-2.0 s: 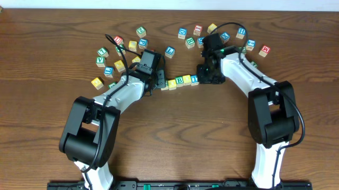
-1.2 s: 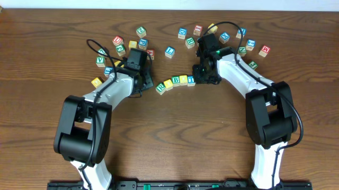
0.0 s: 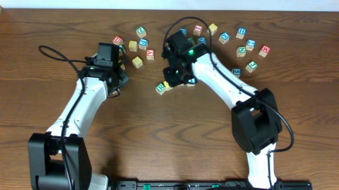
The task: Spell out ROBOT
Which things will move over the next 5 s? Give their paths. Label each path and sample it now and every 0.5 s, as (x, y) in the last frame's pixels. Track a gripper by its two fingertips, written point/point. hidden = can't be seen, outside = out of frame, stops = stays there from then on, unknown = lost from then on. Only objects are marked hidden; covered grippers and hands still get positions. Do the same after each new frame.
green R letter block: (160, 89) hidden hidden hidden hidden (165, 82) stops
yellow O letter block: (183, 80) hidden hidden hidden hidden hidden (188, 79) (189, 79) (191, 79) stops
blue T letter block: (191, 81) hidden hidden hidden hidden hidden (194, 81) (196, 82) (198, 82) stops
robot's left gripper: (118, 76)/(119, 75) (113, 76)/(114, 75) (113, 76)/(114, 75) (113, 76)/(114, 75) (113, 76)/(114, 75) (126, 76)/(127, 75) (146, 79)/(147, 78) (148, 78)/(149, 78) (149, 78)/(149, 78) (153, 78)/(154, 78) (158, 77)/(158, 77)
robot's right gripper: (169, 83)/(171, 82) (154, 98)/(154, 98) (155, 90)/(155, 90) (158, 84)/(158, 84) (157, 80)/(157, 80) (170, 64)/(170, 64) (172, 66)/(172, 66) (176, 73)/(176, 73) (179, 77)/(179, 77) (179, 79)/(179, 79) (177, 80)/(177, 80)

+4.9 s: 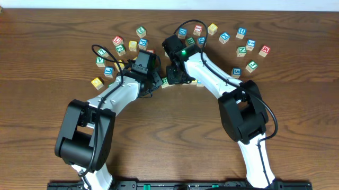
robot's left gripper: (158, 77)/(158, 77) (158, 78)/(159, 77) (159, 74)/(160, 74) (159, 73)/(160, 72) (159, 73)/(160, 73) (159, 72)/(159, 72) (159, 73)/(159, 73) (159, 73)/(159, 73) (159, 73)/(159, 73) (155, 74)/(156, 74) (150, 75)/(151, 74)
robot's right gripper: (178, 79)/(178, 79) (176, 81)/(176, 81) (176, 83)/(176, 83) (175, 83)/(175, 83) (174, 82)/(174, 82) (174, 82)/(174, 82) (175, 83)/(175, 83) (175, 83)/(175, 83) (176, 83)/(176, 83) (180, 81)/(180, 81) (189, 69)/(189, 69)

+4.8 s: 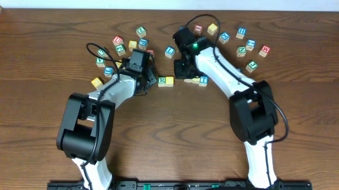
robot's right gripper: (184, 74)/(184, 74) (200, 62)/(200, 62) (197, 65)/(197, 65) (205, 76)/(205, 76) (198, 86)/(198, 86) (201, 87)/(201, 87) (202, 88)/(202, 88) (206, 76)/(206, 76) (215, 75)/(215, 75) (211, 76)/(211, 76) (208, 73)/(208, 73)

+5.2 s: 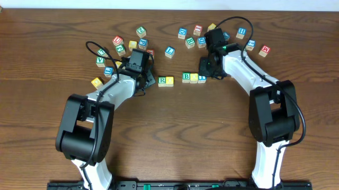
green B letter block: (186, 78) (182, 79) (182, 79) (182, 79) (182, 79) (182, 79) (181, 81) stops
robot's right gripper: (206, 71)/(206, 71) (202, 72)/(202, 72) (202, 72)/(202, 72) (200, 67)/(201, 67) (185, 65)/(187, 65) (183, 69)/(183, 69) (183, 73)/(183, 73) (181, 72)/(181, 72) (184, 75)/(184, 75) (186, 81)/(186, 81) (187, 82)/(187, 82)

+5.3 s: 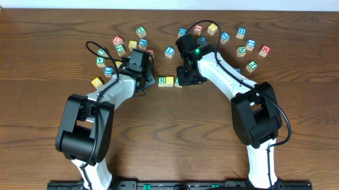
robot's right gripper: (187, 81)/(187, 81) (183, 83)/(183, 83) (185, 80)/(185, 80) (185, 76)/(185, 76) (185, 77)/(185, 77) (184, 77)/(184, 77) (182, 75)/(183, 75) (182, 75)/(182, 75) (183, 78)/(183, 78) (178, 67)/(178, 67) (176, 68)/(176, 68)

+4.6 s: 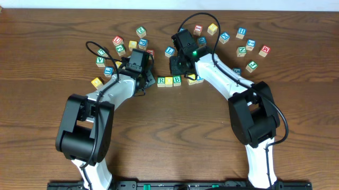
robot's left gripper: (148, 74)/(149, 74) (148, 74)/(149, 74) (148, 74)/(149, 74) (148, 74)/(149, 74) (148, 74)/(149, 74) (148, 74)/(149, 74) (148, 74)/(149, 74) (148, 74)/(149, 74) (148, 74)/(149, 73) (154, 71)/(154, 71) (155, 71)/(155, 70)
robot's right gripper: (177, 67)/(177, 67) (176, 68)/(176, 68) (175, 72)/(175, 72) (175, 74)/(175, 74) (177, 71)/(177, 71) (183, 73)/(183, 73) (184, 79)/(184, 79) (181, 80)/(182, 80) (183, 79)/(183, 79) (187, 81)/(187, 81) (185, 84)/(185, 84)

